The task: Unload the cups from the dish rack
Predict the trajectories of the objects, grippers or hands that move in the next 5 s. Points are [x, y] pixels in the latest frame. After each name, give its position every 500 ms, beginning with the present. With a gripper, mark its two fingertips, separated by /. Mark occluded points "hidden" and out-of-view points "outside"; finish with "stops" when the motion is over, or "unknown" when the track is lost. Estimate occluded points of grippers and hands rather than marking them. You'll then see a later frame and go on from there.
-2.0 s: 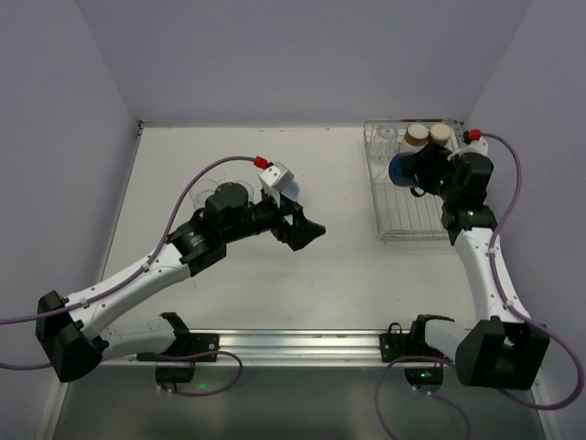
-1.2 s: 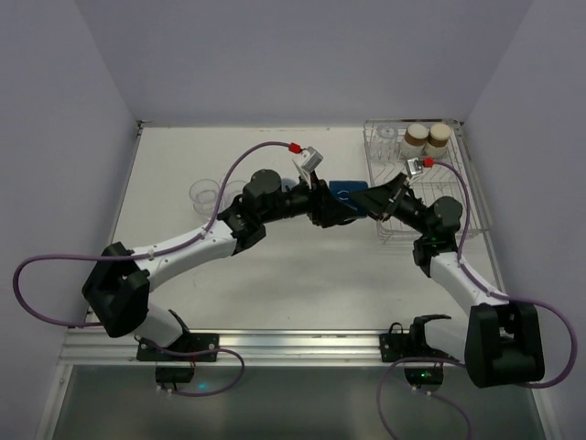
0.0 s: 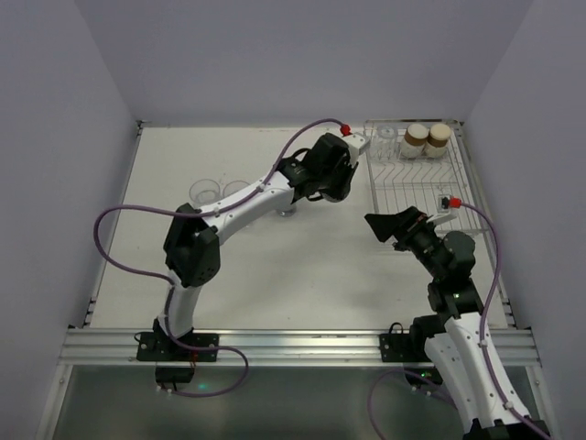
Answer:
dark blue mug: [333, 185] [328, 199] stops
clear glass tumbler: [385, 144] [385, 144] [385, 144] [385, 144] [385, 144] [385, 144] [385, 144] [385, 144] [384, 142] hidden [354, 168]
white cup with brown band: [414, 140] [414, 140] [414, 140] [414, 140] hidden [414, 140] [414, 140] [414, 140] [412, 142] [404, 145] [403, 146]
robot's left gripper: [347, 188]/[349, 189] [341, 205]/[344, 206] [339, 203]/[344, 207] [335, 180]/[357, 196] [290, 153]/[319, 174] [239, 207]/[269, 225] [247, 210]/[276, 230] [247, 208]/[276, 226] [246, 206]/[274, 224] [254, 202]/[282, 220] [291, 188]/[310, 199]
robot's right gripper: [368, 215]/[384, 220] [377, 215]/[396, 220] [381, 211]/[401, 217] [393, 192]/[408, 197] [391, 154]/[405, 159] [386, 130]/[412, 136] [378, 128]/[405, 131] [375, 130]/[398, 131] [377, 129]/[397, 130] [392, 84]/[415, 88] [363, 157]/[374, 164]

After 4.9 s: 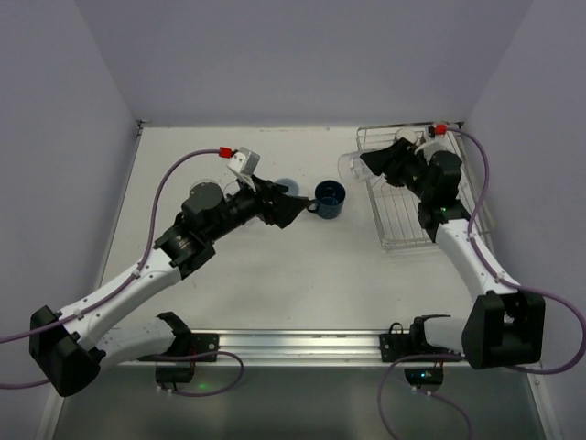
clear glass tumbler: [356, 166] [338, 184] [319, 183] hidden [241, 182] [239, 188] stops
robot's left gripper: [288, 188]/[308, 199] [319, 189]/[329, 195] [323, 188]/[323, 188] [255, 173]/[255, 174] [254, 185]/[255, 185] [252, 192]/[253, 193] [246, 193]/[256, 197] [238, 154]/[272, 163] [241, 169]/[272, 184] [248, 195]/[274, 215] [249, 196]/[275, 216]
robot's right gripper: [364, 154]/[377, 161] [350, 176]/[352, 179] [335, 181]/[333, 186] [338, 201]/[350, 202] [337, 209]/[353, 210] [338, 209]/[355, 210] [338, 209]/[357, 211] [347, 191]/[371, 195] [387, 144]/[412, 152] [391, 133]/[420, 137] [392, 137]/[419, 140]

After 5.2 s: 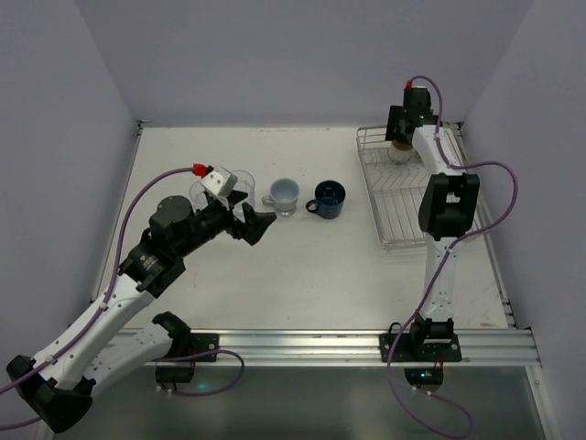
white cup with brown band: [402, 146] [402, 145] [403, 133] [350, 166] [318, 202] [292, 201] [273, 193] hidden [264, 257] stops
robot's left gripper: [249, 195]/[275, 214] [250, 195]/[276, 214] [254, 197]/[280, 215] [275, 200]/[294, 215] [299, 207]/[312, 216] [305, 211]/[306, 211] [278, 227]/[280, 227] [276, 261]/[278, 262] [266, 251]/[287, 264] [260, 205]/[290, 221] [235, 214]/[265, 233]
robot's right gripper: [394, 136]/[416, 139] [396, 134]/[417, 136] [399, 123]/[421, 126] [356, 161]/[373, 164] [328, 202]/[331, 203] [313, 208]/[315, 210] [326, 189]/[344, 190] [333, 193]/[356, 194] [351, 184]/[379, 188] [400, 149]/[425, 162] [419, 131]/[446, 139]

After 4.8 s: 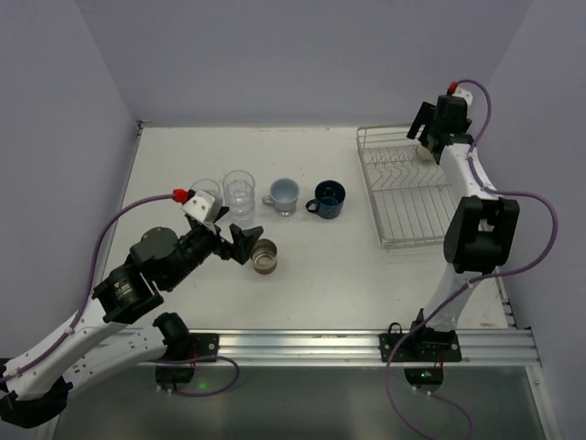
cream cup with brown band: [429, 144] [429, 144] [429, 144] [429, 140] [432, 121] [372, 163] [346, 192] [320, 203] [290, 197] [266, 236] [262, 247]
robot's left gripper: [232, 208]/[263, 228] [239, 214]/[269, 234] [233, 207]/[264, 224] [233, 207]/[264, 222] [236, 207]/[266, 223] [268, 206]/[291, 223] [320, 211]/[334, 226] [330, 211]/[334, 215] [303, 202]/[304, 203] [270, 248]/[272, 249] [268, 254]/[269, 255]
robot's right gripper: [417, 132]/[443, 142] [420, 129]/[448, 134] [421, 133]/[447, 136] [425, 132]/[445, 134] [434, 103]/[456, 109] [382, 153]/[398, 161] [350, 190]/[356, 190] [341, 203]/[342, 202] [335, 213]/[345, 213] [343, 221]/[362, 220] [343, 225]/[363, 225]

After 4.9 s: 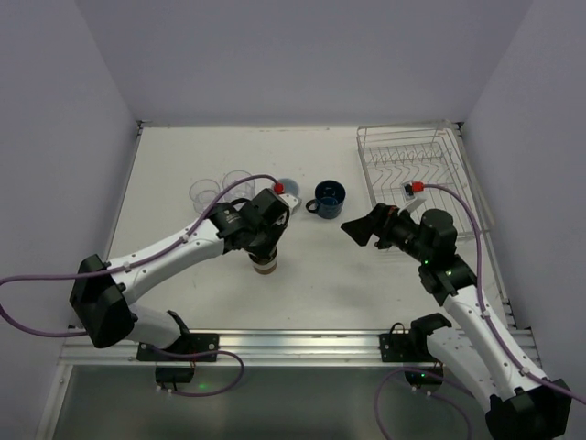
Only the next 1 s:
robot's left gripper: [269, 251]/[270, 252] [262, 254]/[270, 260] [260, 230]/[286, 249]

